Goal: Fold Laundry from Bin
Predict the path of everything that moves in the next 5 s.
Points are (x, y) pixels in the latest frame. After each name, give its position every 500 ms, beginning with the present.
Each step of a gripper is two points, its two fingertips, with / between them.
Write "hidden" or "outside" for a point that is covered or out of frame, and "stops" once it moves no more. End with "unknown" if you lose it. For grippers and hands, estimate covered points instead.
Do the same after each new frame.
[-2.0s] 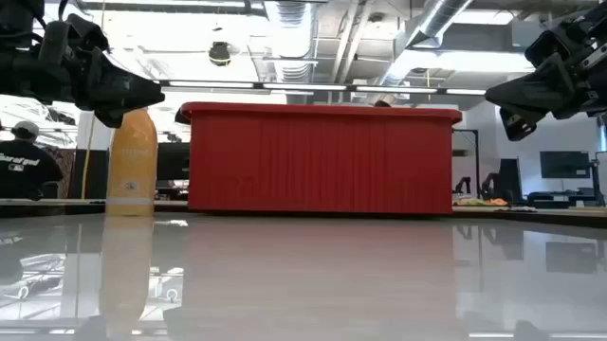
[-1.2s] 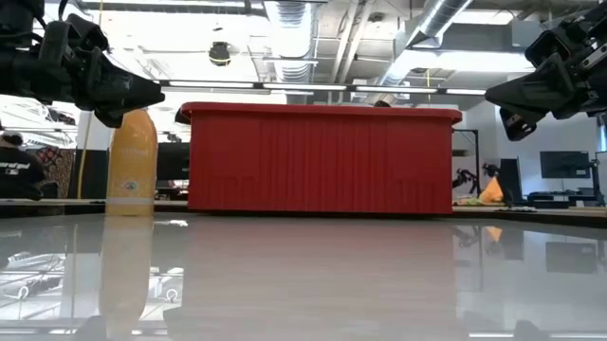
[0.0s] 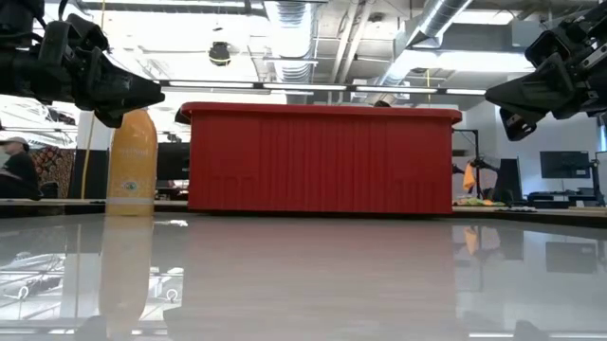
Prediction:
dark blue jeans: (332, 153) (332, 153) (332, 153) (332, 153) (332, 153) (332, 153) (332, 153) (331, 136) (325, 68) (410, 50) (465, 116)
robot's left gripper: (172, 87)/(169, 80) (172, 86)/(169, 81) (174, 83)/(173, 71) (191, 45)/(186, 29) (258, 82)/(256, 76) (273, 74)/(271, 71) (261, 92)/(261, 90) (260, 97)/(261, 93) (259, 98)/(261, 93) (260, 98)/(261, 93) (262, 98)/(267, 92)
robot's right gripper: (488, 97)/(485, 100) (488, 97)/(485, 100) (478, 69)/(476, 71) (467, 38)/(467, 40) (391, 49)/(394, 52) (321, 85)/(333, 88) (290, 114)/(303, 114) (305, 94)/(306, 94) outside outside outside

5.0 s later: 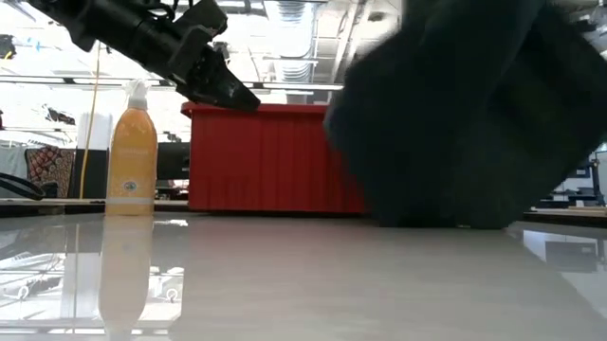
dark blue jeans: (465, 116) (429, 138) (436, 144) (442, 138) (453, 133) (448, 131) (428, 137) (423, 146) (416, 146) (402, 149) (384, 153)
robot's left gripper: (262, 98)/(267, 92) (280, 60)/(282, 40) (290, 94)/(296, 79) (288, 75)/(293, 60) (304, 44)/(306, 20) (306, 13)/outside (297, 36)/(308, 2) (289, 75)/(303, 49) (278, 86)/(285, 66) (256, 81)/(256, 81) (229, 104)/(229, 104)
robot's right gripper: outside (321, 43)/(321, 45) (321, 55)/(318, 68) (450, 44)/(433, 72) (472, 3)/(451, 35) outside/(365, 22) (323, 44)/(328, 58) (301, 23)/(306, 39) outside (406, 27)/(398, 50) (580, 148)/(554, 140)

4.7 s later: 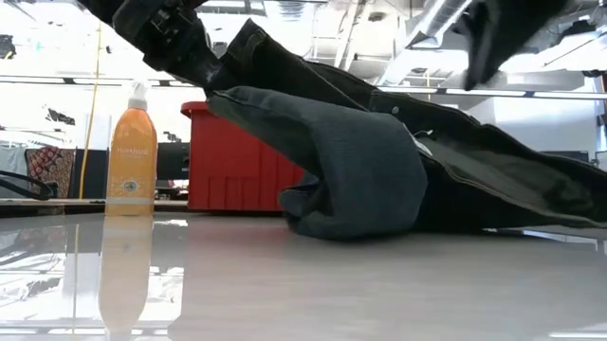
dark blue jeans: (395, 152) (376, 155) (358, 158) (344, 159) (318, 128) (299, 58) (309, 24) (294, 63) (274, 111) (270, 138) (286, 145)
robot's left gripper: (253, 82)/(253, 82) (222, 90)/(222, 90) (218, 95)/(218, 95) (205, 124)/(205, 124) (234, 37)/(234, 37) outside outside outside outside (201, 68)/(200, 67) (153, 88)/(152, 87)
robot's right gripper: (490, 86)/(475, 93) outside/(583, 162) (583, 216)/(535, 199) (579, 243)/(552, 235) (496, 90)/(494, 91) outside outside outside outside (388, 55)/(389, 55) (434, 56)/(433, 57)

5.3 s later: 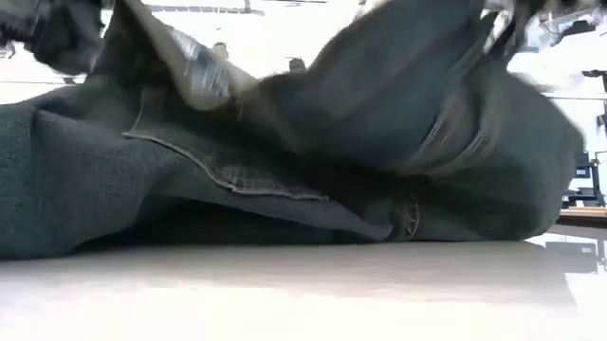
dark blue jeans: (299, 144) (300, 149) (302, 155) (303, 160) (303, 165) (303, 169) stops
robot's left gripper: (159, 47)/(158, 47) outside outside outside outside outside outside outside outside outside outside
robot's right gripper: outside outside outside (370, 89)/(377, 100) (348, 206)/(353, 208) (384, 195)/(384, 198) (375, 47)/(375, 48) (338, 185)/(339, 185) (477, 230)/(478, 230) (498, 150)/(499, 150) (468, 131)/(469, 131)

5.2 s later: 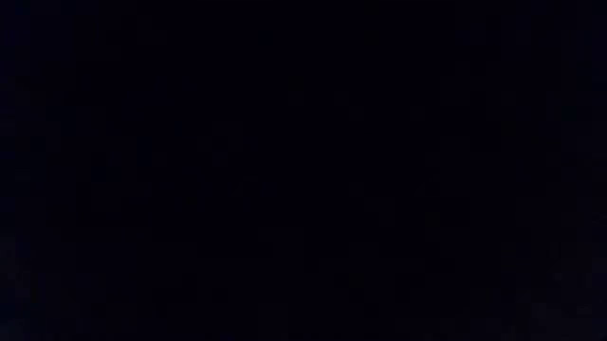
dark blue jeans: (303, 170) (303, 170) (303, 170) (303, 170) (303, 170) (303, 170) (303, 170) (300, 195) (296, 219) (294, 233) (294, 235)
robot's left gripper: (84, 56)/(47, 35) outside (78, 68)/(43, 51) (101, 113)/(64, 97) (90, 135)/(53, 116) (82, 134)/(42, 114) (69, 134)/(27, 112) (54, 134)/(9, 108) outside outside outside
robot's right gripper: (490, 135)/(493, 135) (463, 146)/(470, 146) (322, 121)/(328, 126) (280, 106)/(276, 117) (275, 166)/(271, 170) (331, 165)/(331, 165) (482, 171)/(483, 170) (553, 174)/(554, 172) (473, 192)/(478, 186) (426, 171)/(435, 162) (357, 170)/(376, 164)

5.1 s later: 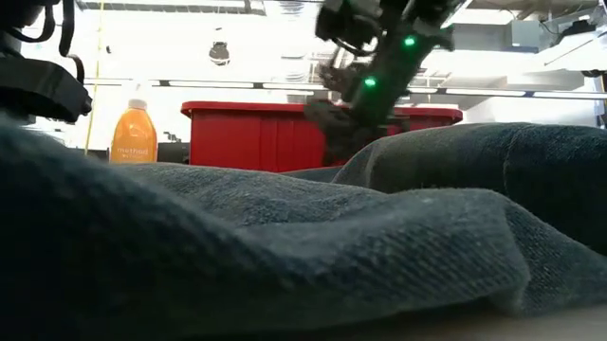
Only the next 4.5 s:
dark blue jeans: (294, 235) (300, 236) (307, 237) (313, 239) (322, 222) (313, 226) (298, 235) (296, 239) (289, 237) (285, 229)
robot's left gripper: outside outside outside (80, 203)/(66, 206) (110, 151)/(97, 151) outside outside (111, 124)/(83, 110) (135, 219)/(121, 220) (134, 212)/(121, 211)
robot's right gripper: (320, 162)/(340, 161) (290, 222)/(305, 221) (397, 212)/(404, 206) (377, 168)/(384, 165) (370, 159)/(373, 160) (360, 141)/(361, 144) (349, 140)/(349, 143) (388, 151)/(387, 155) (587, 142)/(573, 145) outside

